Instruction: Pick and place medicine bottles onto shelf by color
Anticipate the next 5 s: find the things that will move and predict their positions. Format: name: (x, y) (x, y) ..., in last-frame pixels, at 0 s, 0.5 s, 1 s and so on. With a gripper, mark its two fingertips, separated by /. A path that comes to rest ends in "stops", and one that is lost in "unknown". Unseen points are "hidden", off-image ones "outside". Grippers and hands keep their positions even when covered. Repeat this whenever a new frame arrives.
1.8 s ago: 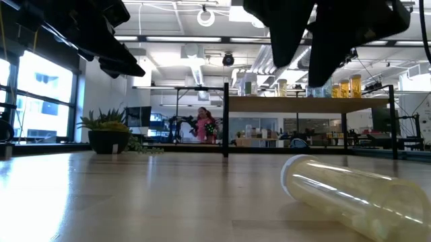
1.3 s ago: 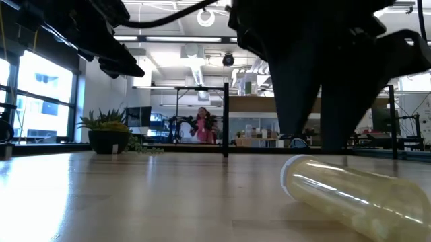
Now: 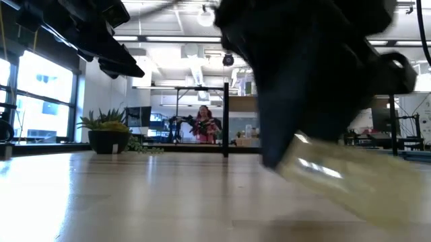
translucent yellow pill bottle: (349, 180) (254, 75) (257, 60) (260, 45) (268, 42) (278, 43) (301, 48) (301, 58) (296, 65) (292, 72) (292, 79)
robot's left gripper: (146, 77)/(139, 68) (146, 77)/(139, 68) (146, 77)/(139, 68) (147, 75)/(139, 67) (153, 71)/(146, 68) (158, 63)/(152, 64) (165, 57)/(164, 60) (162, 61)/(166, 62) (159, 54)/(165, 55) stops
robot's right gripper: (285, 168)/(307, 173) (233, 67)/(250, 74) (240, 48)/(253, 52) (255, 37)/(266, 38) (251, 14)/(259, 14) (270, 33)/(278, 31) (296, 36)/(304, 37) (298, 47)/(306, 47) (291, 56)/(299, 54) (284, 59)/(291, 58) (285, 72)/(293, 71)

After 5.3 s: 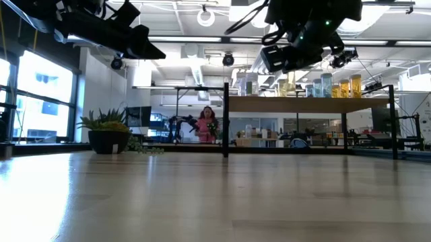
robot's right gripper: (284, 71)/(292, 69) (281, 77)/(289, 75) (282, 77)/(289, 75) (282, 79)/(290, 76) (281, 80)/(290, 78) (281, 79)/(290, 77) (281, 82)/(290, 80) (280, 84)/(290, 82) stops

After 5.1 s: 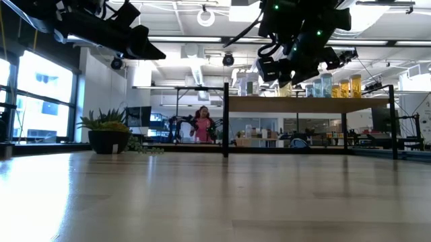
robot's right gripper: (280, 86)/(290, 84) (280, 90)/(290, 89) (281, 89)/(291, 87) (281, 89)/(291, 87) (281, 89)/(291, 87) (281, 89)/(291, 87) (281, 89)/(291, 87) (281, 89)/(291, 87) (279, 88)/(294, 86) (279, 74)/(295, 71) (282, 43)/(297, 40)

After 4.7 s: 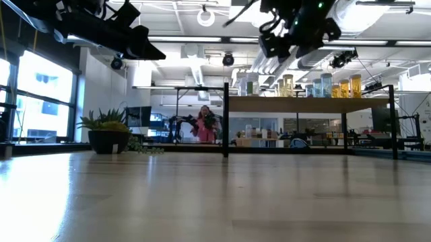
robot's left gripper: (159, 56)/(165, 56) (158, 56)/(165, 56) (159, 56)/(165, 56) (158, 56)/(165, 57) (158, 56)/(165, 57) (158, 56)/(165, 57) (158, 56)/(165, 57) (142, 19)/(147, 15) outside (111, 10)/(111, 3) (115, 38)/(114, 34)
robot's right gripper: (280, 63)/(296, 59) (270, 35)/(285, 33) (253, 39)/(262, 40) (292, 44)/(299, 49) (313, 60)/(319, 65) (315, 67)/(315, 71) (324, 60)/(316, 69) (325, 62)/(316, 69) (325, 66)/(317, 73) (326, 67)/(317, 75) (322, 72)/(316, 78)

